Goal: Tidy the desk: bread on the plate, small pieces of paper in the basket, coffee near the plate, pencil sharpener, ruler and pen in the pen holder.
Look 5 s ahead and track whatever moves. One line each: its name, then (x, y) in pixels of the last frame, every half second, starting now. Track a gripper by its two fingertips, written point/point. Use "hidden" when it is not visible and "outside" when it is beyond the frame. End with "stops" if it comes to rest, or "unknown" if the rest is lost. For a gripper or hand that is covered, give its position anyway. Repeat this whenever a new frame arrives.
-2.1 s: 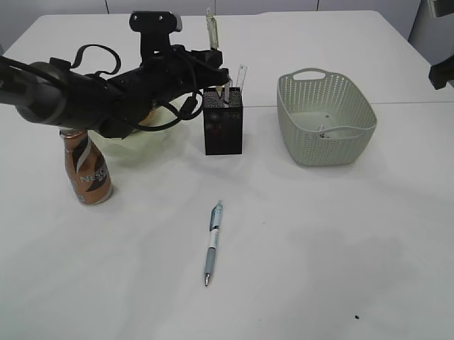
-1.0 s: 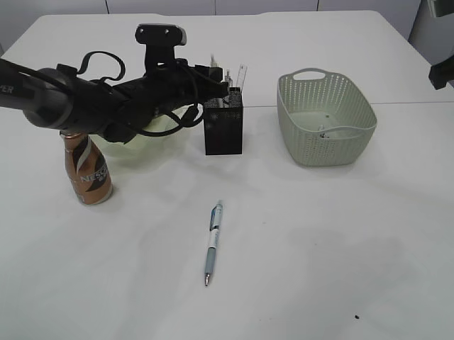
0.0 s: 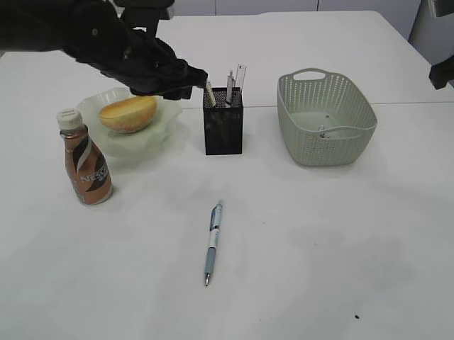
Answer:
blue and white pen: (214, 242) (214, 242) (214, 242) (214, 242) (214, 242) (214, 242) (213, 242) (211, 242) (209, 242) (207, 239) (196, 225)
robot's left gripper: (172, 92)/(188, 94) (150, 161)/(166, 163) (186, 203)/(203, 206) (207, 225)/(227, 228) (212, 230)/(231, 234) (205, 223)/(224, 226) (209, 222)/(228, 225) (201, 243)/(219, 246) (205, 243)/(213, 245) (206, 245)/(210, 246) (199, 221)/(203, 223)

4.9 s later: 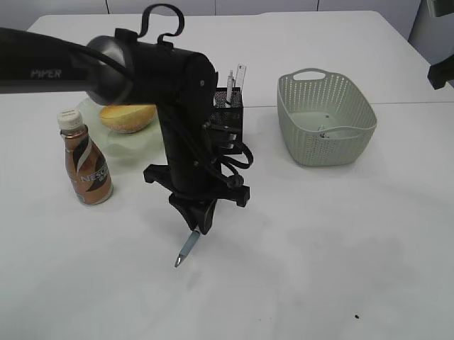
blue and white pen: (198, 227) (185, 216) (178, 221) (192, 164) (189, 109) (186, 55) (218, 51) (227, 54) (224, 62) (219, 65) (216, 70)
robot's left gripper: (200, 227)/(204, 228) (188, 213)/(192, 214) (177, 227)/(180, 228) (194, 159)/(198, 160) (199, 111)/(202, 112) (190, 66)/(194, 66) (223, 58)/(226, 59) (229, 60)/(232, 61) (226, 67)/(229, 67) (223, 71)/(226, 72) (218, 73)/(222, 73)

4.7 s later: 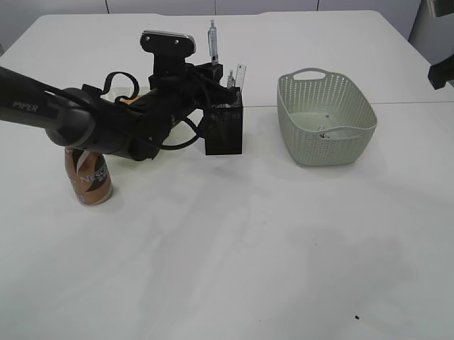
blue and white pen: (216, 66) (216, 73) (217, 81) (221, 92) (226, 105) (228, 110) stops
robot's left gripper: (218, 70)/(222, 71) (219, 76)/(222, 77) (219, 86)/(222, 86) (219, 86)/(226, 87) (214, 82)/(232, 86) (213, 60)/(233, 63) (203, 24)/(221, 26) (128, 2)/(146, 2) outside outside outside
robot's right gripper: outside outside outside outside outside outside outside outside outside (428, 115)/outside outside

